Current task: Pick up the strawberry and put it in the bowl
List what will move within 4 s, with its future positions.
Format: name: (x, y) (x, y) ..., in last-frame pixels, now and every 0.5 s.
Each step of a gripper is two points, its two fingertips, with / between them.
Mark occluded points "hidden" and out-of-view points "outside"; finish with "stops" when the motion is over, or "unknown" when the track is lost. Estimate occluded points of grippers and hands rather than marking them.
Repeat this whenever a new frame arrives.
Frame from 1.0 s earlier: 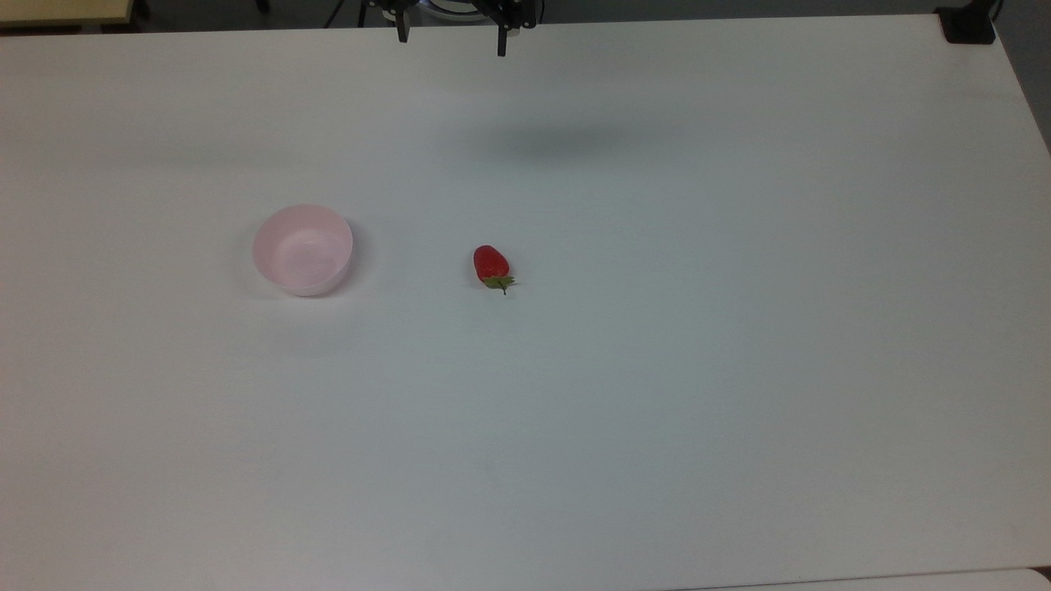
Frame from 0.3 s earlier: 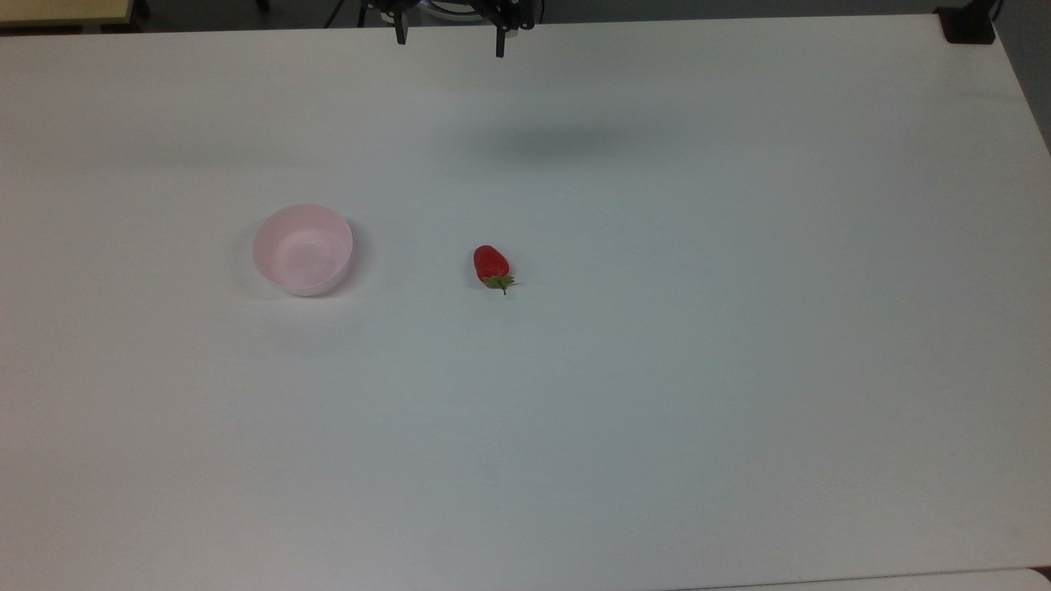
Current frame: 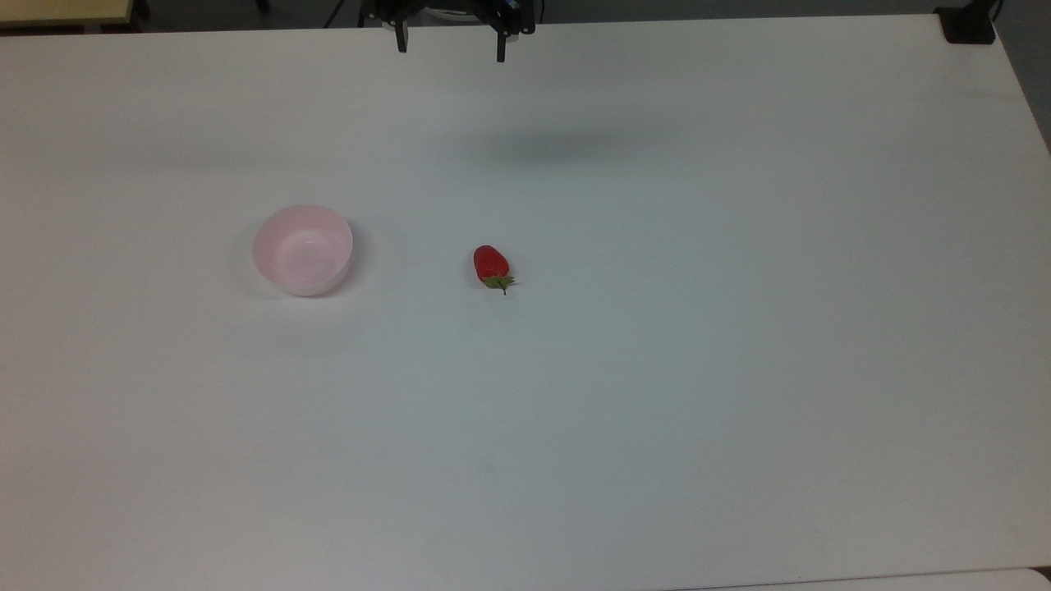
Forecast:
red strawberry: (494, 268) (494, 268) (494, 268) (496, 268) (487, 260) (417, 237) (295, 218) (282, 246) (285, 257)
gripper: (408, 44)/(496, 52) (418, 136)/(501, 132) (432, 216)/(507, 210) (467, 256)/(526, 251) (487, 270)/(518, 267) (400, 223)/(435, 224) (278, 206)/(313, 207) (266, 235)/(304, 238) (269, 201)/(349, 210)

